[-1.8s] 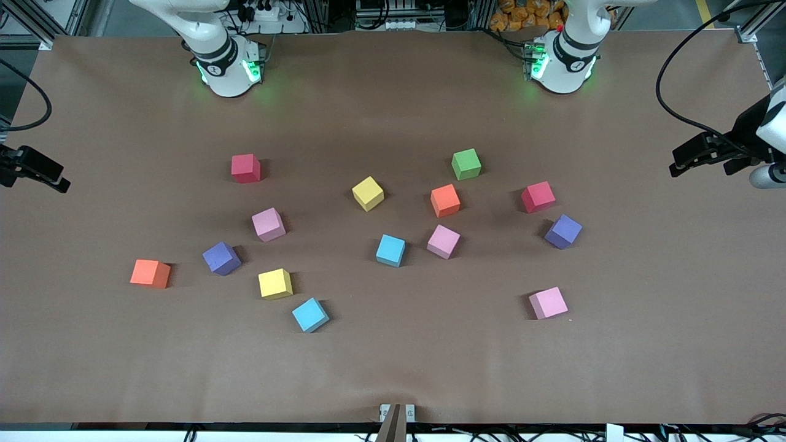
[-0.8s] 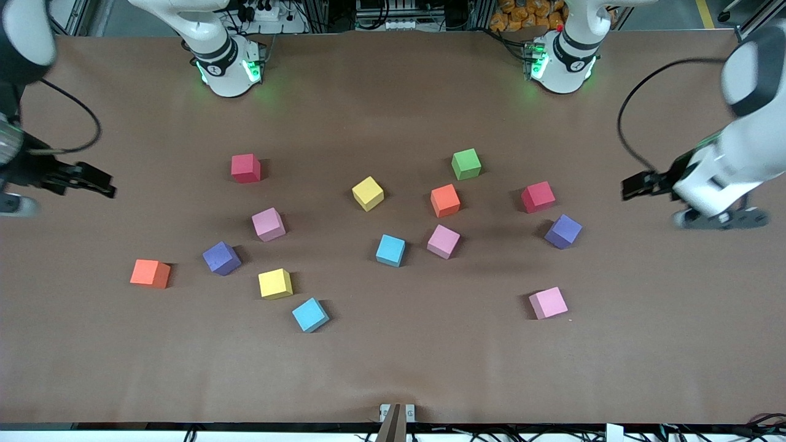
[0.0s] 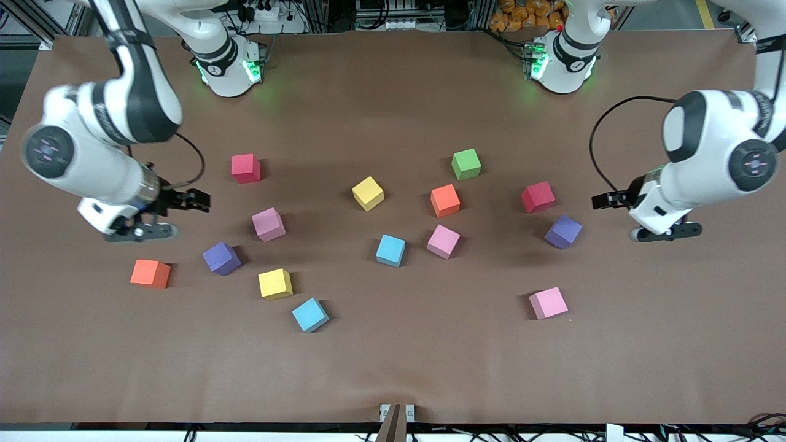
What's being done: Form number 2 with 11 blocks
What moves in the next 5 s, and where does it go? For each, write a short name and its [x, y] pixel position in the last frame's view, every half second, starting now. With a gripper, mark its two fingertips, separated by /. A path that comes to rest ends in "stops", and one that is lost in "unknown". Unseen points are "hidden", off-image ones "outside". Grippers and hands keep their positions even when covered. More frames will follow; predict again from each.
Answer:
pink cube: [268, 223] [268, 223] [268, 223] [268, 223] [268, 224] [268, 225] [267, 227] hidden hidden [316, 142] [334, 121]
robot's left gripper: [597, 206]/[633, 201] [537, 197]/[572, 187] [478, 177]/[509, 165] [451, 160]/[480, 149] [448, 159]/[477, 149] [450, 161]/[479, 151] [452, 162]/[478, 154] [456, 163]/[475, 157] [461, 167]/[478, 159] [453, 166]/[469, 156] [444, 163]/[458, 150]
robot's right gripper: [168, 212]/[206, 209] [211, 224]/[245, 215] [230, 230]/[263, 221] [241, 232]/[273, 222] [251, 232]/[281, 222] [256, 232]/[284, 222] [257, 233]/[277, 225] [270, 214]/[290, 203] [286, 175]/[299, 157] [316, 149]/[321, 129] [336, 128]/[338, 110]

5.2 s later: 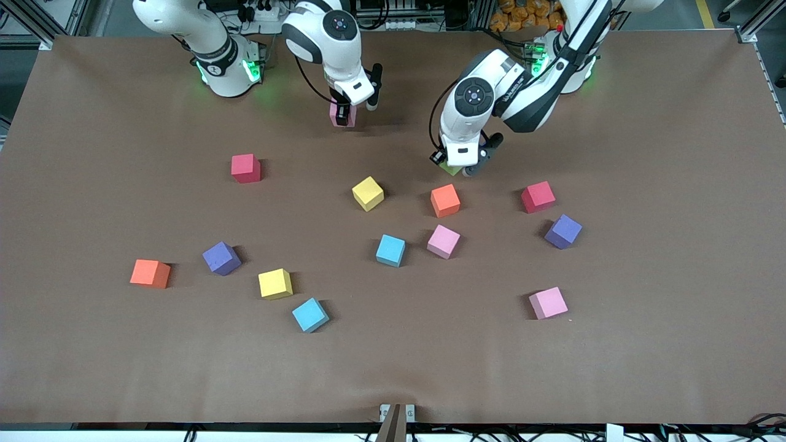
green cube: [451, 162] [446, 160] [443, 160] [437, 157] [429, 152] [427, 150] [422, 145] [416, 137] [399, 126] [389, 122] [381, 121]
robot's left gripper: [440, 160]/[453, 145] [437, 162]/[442, 144] [433, 165]/[434, 145] [427, 164]/[428, 145] [420, 156]/[422, 138] [417, 154]/[420, 135] [416, 153]/[419, 134] [407, 140]/[408, 121] [391, 132]/[390, 114] [379, 119]/[378, 101] [374, 127]/[373, 110]
robot's right gripper: [344, 123]/[346, 106] [346, 128]/[349, 111] [350, 125]/[352, 108] [351, 128]/[353, 111] [352, 130]/[355, 108] [353, 131]/[357, 106] [353, 127]/[356, 101] [348, 121]/[352, 95] [328, 113]/[335, 85] [287, 106]/[300, 76] [244, 130]/[265, 101]

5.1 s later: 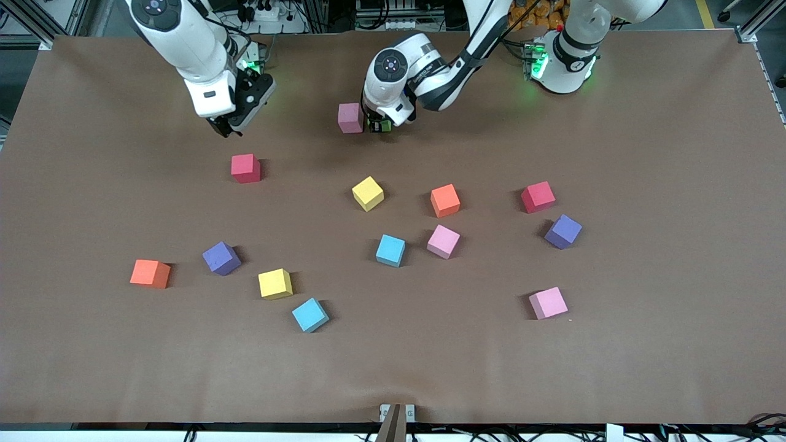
robot's left gripper: [372, 126]/[371, 109] [367, 123]/[367, 105] [367, 124]/[366, 106] [365, 123]/[364, 106] [365, 127]/[364, 110] [364, 128]/[364, 110] [363, 132]/[363, 104] [363, 130]/[363, 101] [384, 152]/[382, 121] [435, 198]/[426, 167] [453, 209]/[440, 180]
robot's right gripper: [240, 133]/[262, 104] [231, 164]/[263, 139] [225, 197]/[265, 185] [214, 213]/[255, 205] [217, 214]/[258, 206] [221, 214]/[261, 206] [221, 215]/[261, 206] [225, 223]/[265, 215] [231, 245]/[271, 238] [242, 266]/[278, 260] [248, 278]/[282, 271]

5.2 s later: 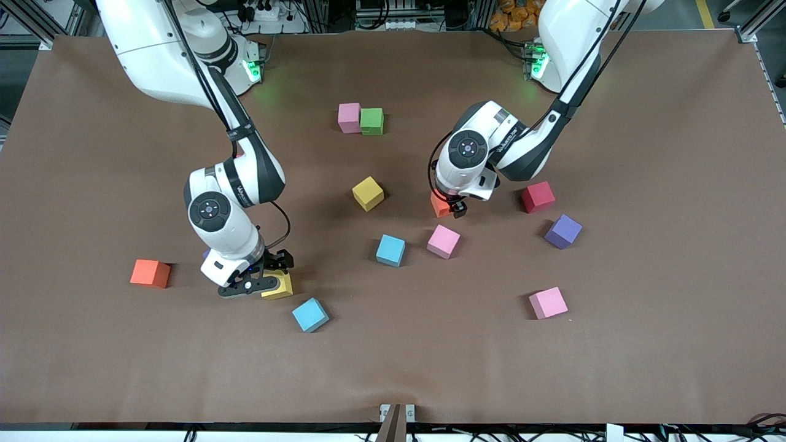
orange cube: [445, 200] [444, 200] [443, 199] [440, 198] [422, 175] [405, 148] [399, 130] [395, 121] stops
yellow cube: [275, 284] [275, 284] [275, 284] [275, 284] [275, 284] [275, 284] [275, 284] [274, 279] [270, 268] [266, 257] [268, 240]
robot's left gripper: [452, 209]/[438, 181] [453, 211]/[439, 183] [454, 208]/[440, 181] [452, 204]/[443, 186] [431, 189]/[426, 169] [409, 142]/[409, 124] [406, 127]/[407, 109] [400, 130]/[401, 112] [398, 132]/[400, 114] stops
robot's right gripper: [250, 278]/[284, 272] [258, 282]/[292, 277] [257, 284]/[291, 277] [253, 286]/[286, 278] [256, 284]/[289, 278] [256, 284]/[289, 278] [259, 289]/[289, 283] [265, 290]/[285, 286] [255, 284]/[276, 281] [254, 262]/[275, 259] [256, 241]/[277, 237]

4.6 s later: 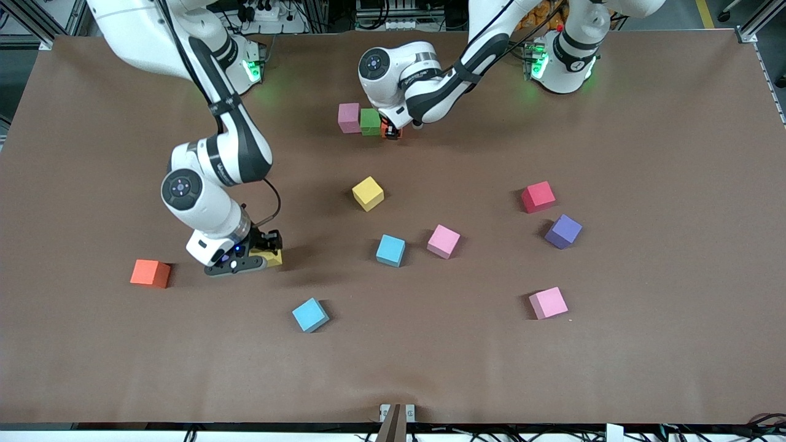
yellow cube: [265, 254] [269, 234] [278, 206] [285, 170] [306, 145] [287, 138] [264, 135] [250, 136] [248, 142] [246, 147] [246, 150]
robot's left gripper: [397, 134]/[399, 115] [397, 137]/[400, 110] [400, 133]/[408, 105] [388, 151]/[406, 126] [379, 179]/[401, 157] [371, 196]/[393, 173] [370, 198]/[391, 177] [373, 210]/[394, 188] [361, 200]/[383, 179] stops
robot's right gripper: [254, 256]/[275, 252] [256, 234]/[278, 229] [267, 206]/[288, 202] [275, 169]/[296, 165] [294, 144]/[315, 141] [276, 137]/[297, 135] [246, 132]/[267, 128] [233, 138]/[254, 135] [232, 144]/[254, 140] [233, 148]/[255, 144] [233, 151]/[255, 148]

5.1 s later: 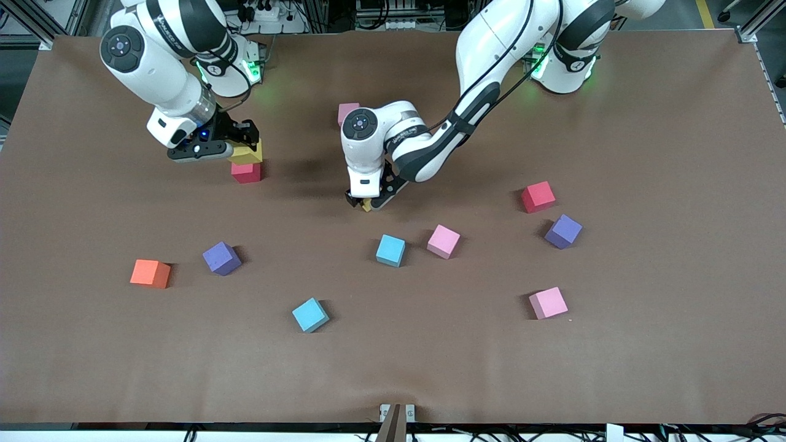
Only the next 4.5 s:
yellow cube: [367, 193] [367, 192] [369, 171] [376, 156] [386, 152] [388, 149] [389, 147] [389, 147] [389, 147] hidden
robot's left gripper: [361, 203]/[380, 185] [363, 200]/[379, 188] [361, 176]/[379, 169] [370, 158]/[389, 155] [379, 156]/[398, 154] [379, 151]/[397, 151] [380, 149]/[398, 149] [381, 147]/[399, 148] [375, 147]/[404, 147] [373, 158]/[404, 156]

